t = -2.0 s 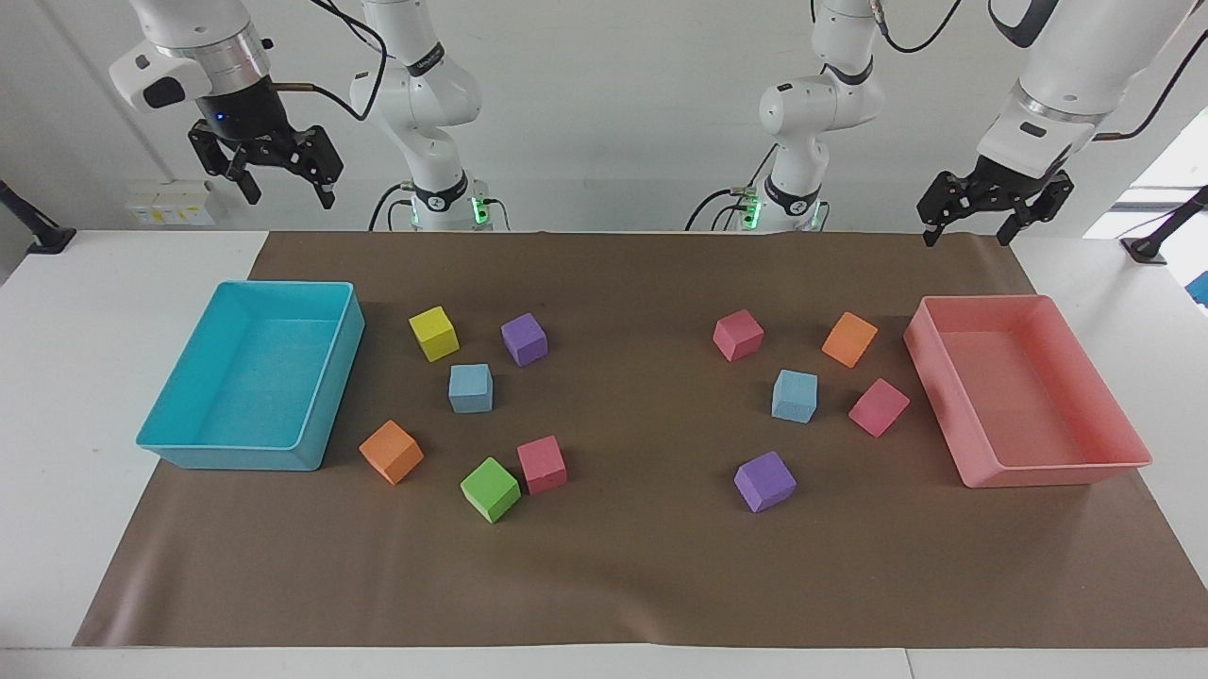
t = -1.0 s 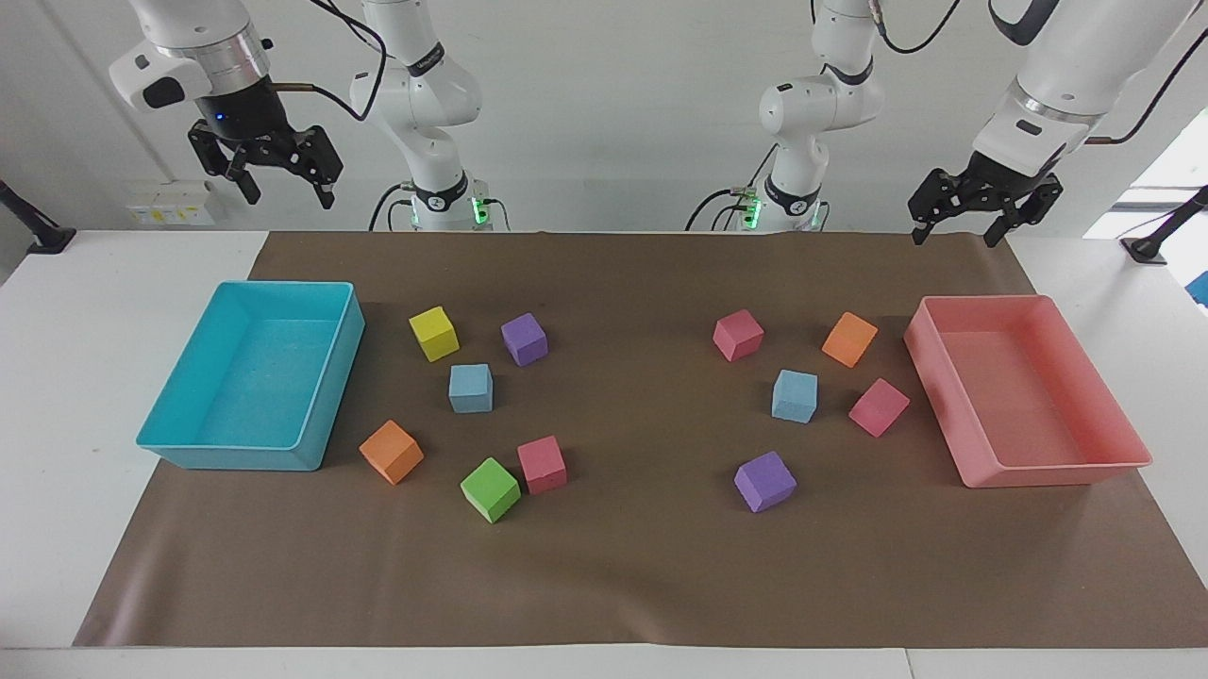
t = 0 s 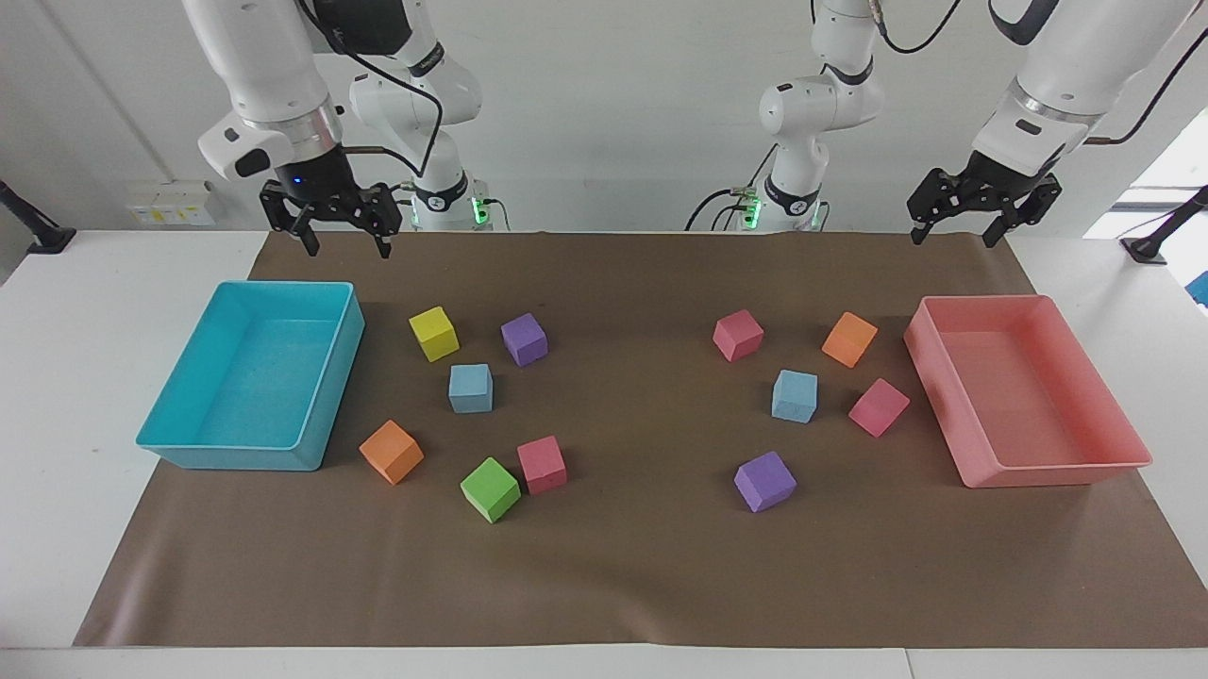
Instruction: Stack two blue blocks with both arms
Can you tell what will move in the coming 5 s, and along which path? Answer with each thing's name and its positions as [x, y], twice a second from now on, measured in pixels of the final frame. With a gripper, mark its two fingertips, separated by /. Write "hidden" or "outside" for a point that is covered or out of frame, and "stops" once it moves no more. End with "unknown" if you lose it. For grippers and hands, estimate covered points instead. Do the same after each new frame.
robot's right gripper: [319, 252]/[386, 255] [382, 309]/[444, 308] [419, 357]/[476, 354] [436, 379]/[489, 375] [441, 383]/[491, 379] [442, 383]/[492, 380] [455, 385]/[486, 383] [455, 385]/[487, 384] [458, 389]/[489, 386] [451, 378]/[484, 375] [448, 376]/[482, 374]

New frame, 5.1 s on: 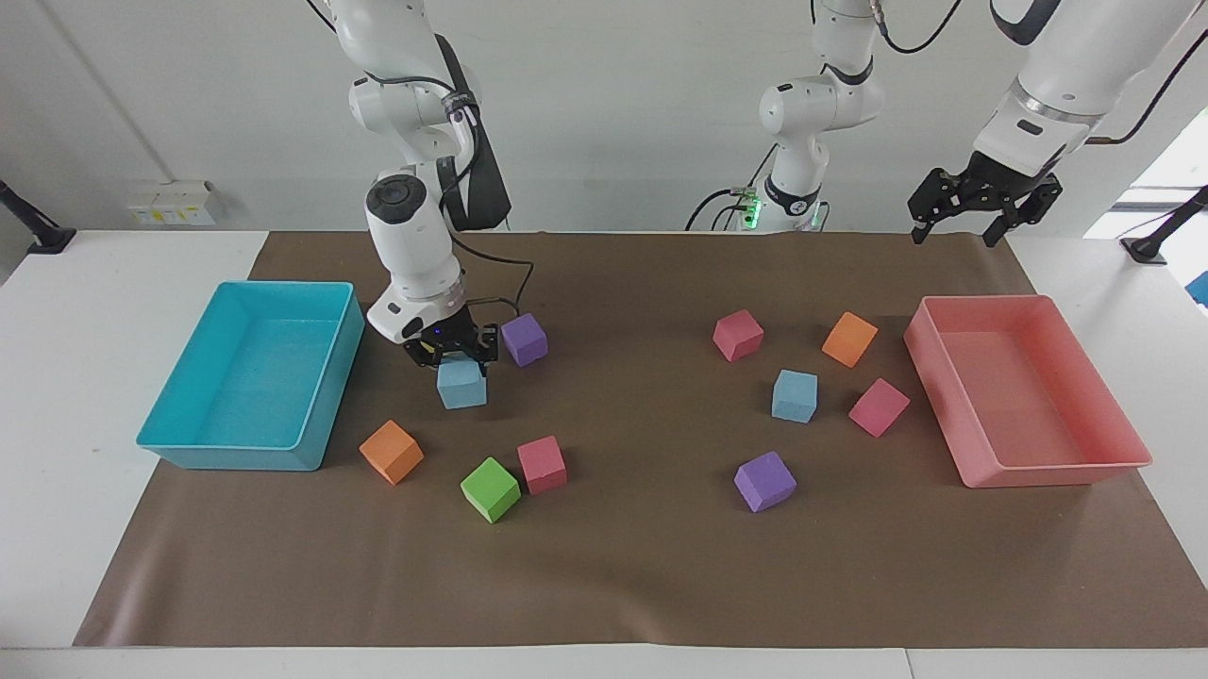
blue block: [460, 383] [461, 383] [469, 387] [542, 372] [608, 374] [643, 385] stops
robot's left gripper: [922, 238]/[989, 240] [922, 238]/[989, 240] [922, 238]/[989, 240] [922, 238]/[989, 240] [922, 238]/[989, 240] [922, 238]/[989, 240] [918, 238]/[985, 241] [890, 265]/[955, 271] [852, 306]/[914, 313] [827, 326]/[886, 335] [805, 350]/[861, 360]
robot's right gripper: [448, 376]/[482, 374] [448, 376]/[482, 374] [455, 380]/[488, 378] [526, 365]/[561, 363] [591, 367]/[626, 367] [628, 379]/[661, 381] [621, 383]/[653, 385] stops

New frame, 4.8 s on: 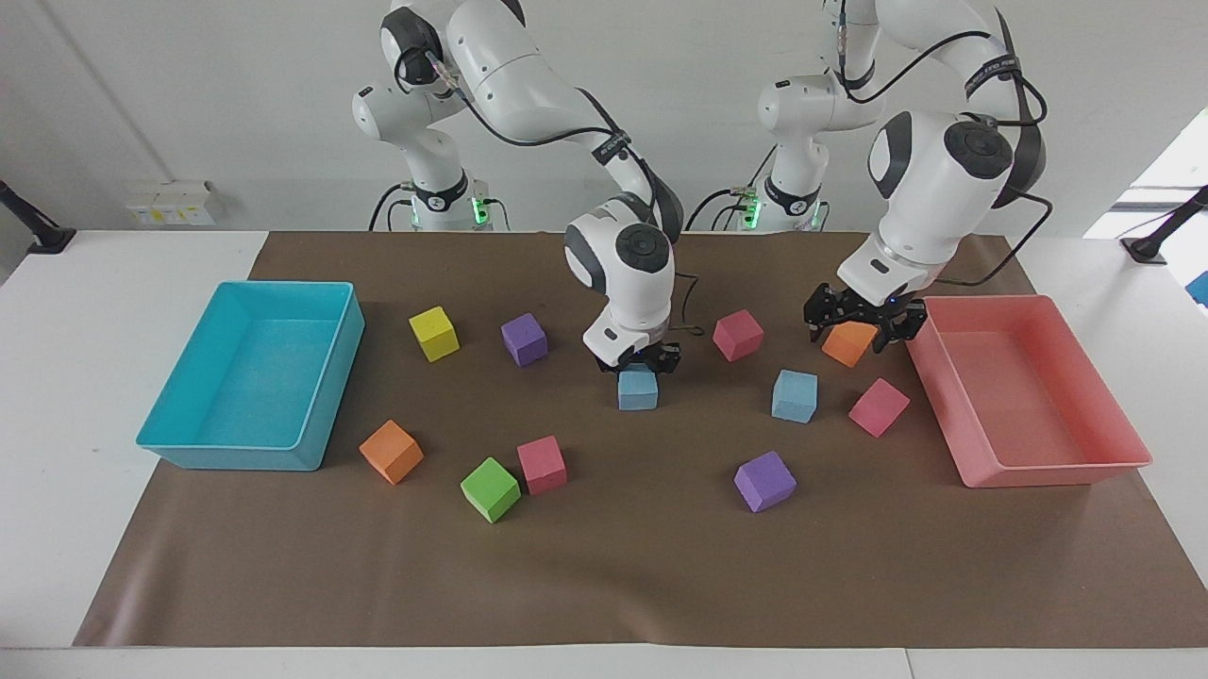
blue block: [795, 396] [795, 396] [795, 396] [795, 396] [795, 396] [795, 396] [795, 397] [797, 399] [778, 376] [709, 340] [655, 338]
robot's left gripper: [817, 340]/[875, 350] [784, 358]/[839, 369] [774, 373]/[827, 383] [775, 383]/[827, 393] [774, 385]/[826, 396] [771, 393]/[821, 403] [775, 396]/[814, 405] [780, 400]/[812, 406] [768, 381]/[802, 383] [688, 339]/[722, 338] [634, 341]/[666, 340]
robot's right gripper: [621, 380]/[651, 381] [614, 374]/[664, 375] [587, 345]/[643, 345] [557, 340]/[611, 331] [567, 354]/[583, 347] [567, 362]/[568, 361] [588, 380]/[588, 380] stops

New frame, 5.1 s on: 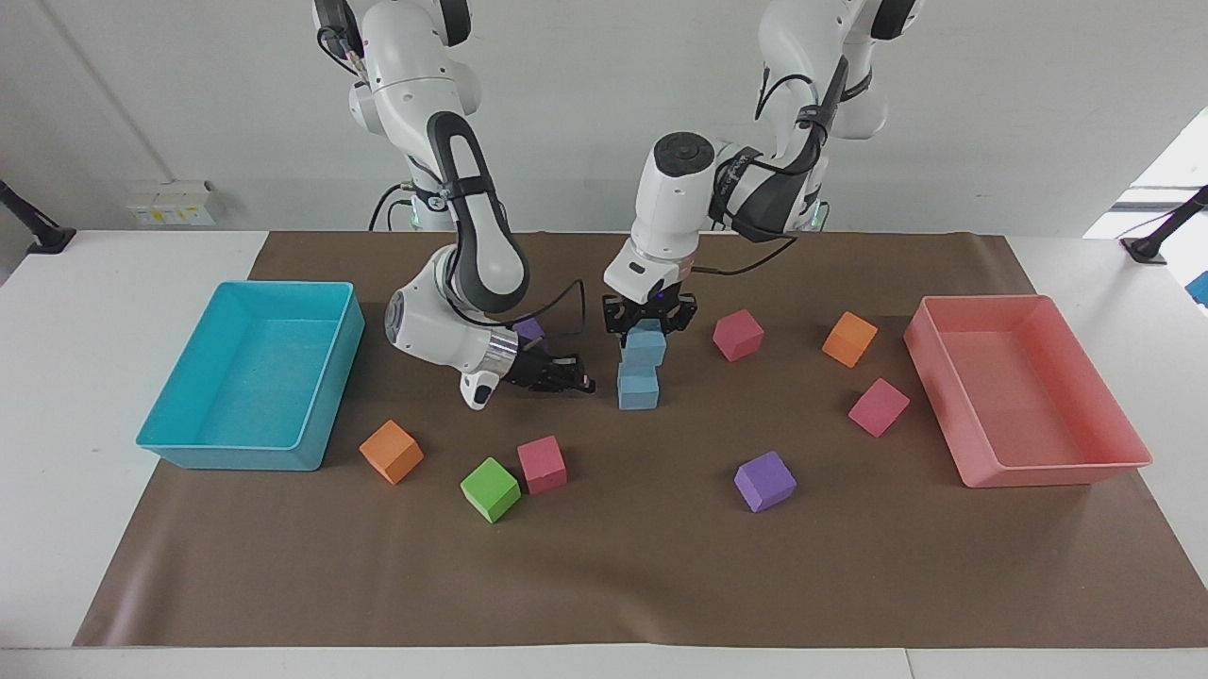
blue block: [644, 341] [640, 362] stops
robot's left gripper: [626, 346]/[658, 345] [621, 363]/[654, 362] [618, 368]/[650, 366] [623, 372]/[655, 370] [624, 373]/[655, 371] [623, 373]/[655, 371] [618, 371]/[660, 368] [613, 370]/[665, 366] [621, 366]/[674, 362] [693, 343]/[754, 340] [783, 321]/[846, 318]

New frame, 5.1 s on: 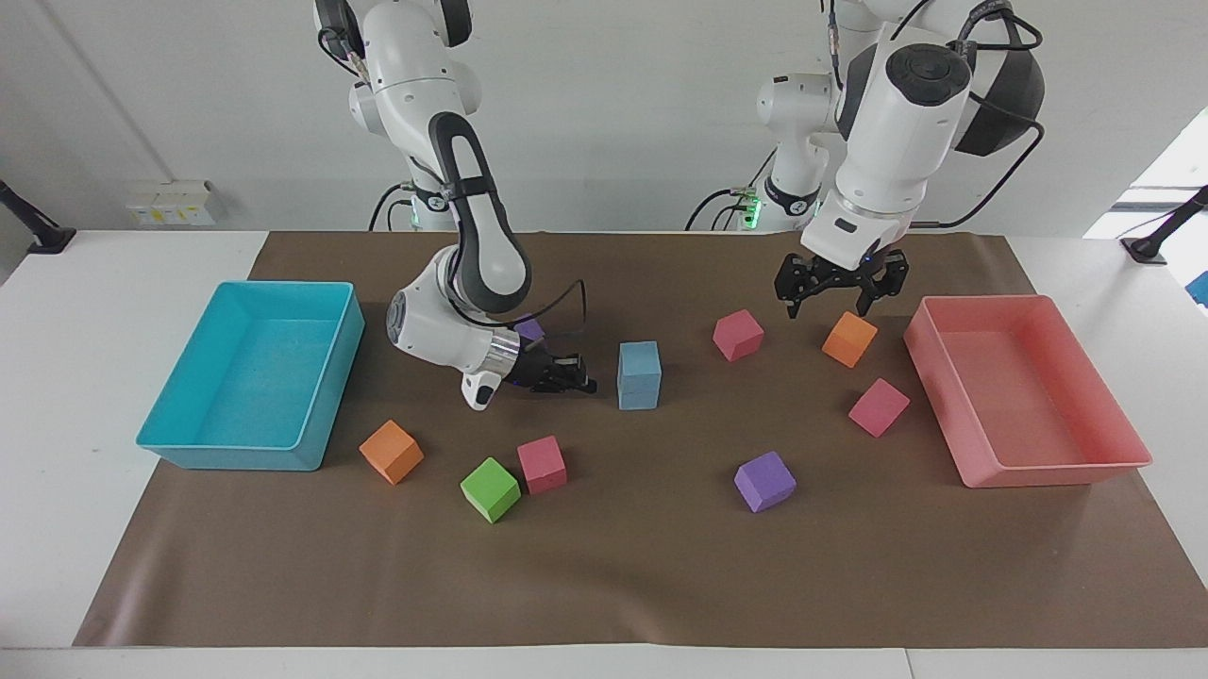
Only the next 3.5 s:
robot's left gripper: [796, 314]/[860, 311] [850, 284]/[914, 282] [900, 273]/[964, 270] [899, 270]/[964, 267] [903, 262]/[969, 259] [896, 254]/[961, 251] stops
robot's right gripper: [593, 389]/[594, 389] [589, 389]/[590, 388] [543, 390]/[574, 375] [455, 380]/[510, 362] [349, 344]/[416, 335] [287, 264]/[359, 260] [273, 209]/[344, 207] [274, 202]/[344, 201]

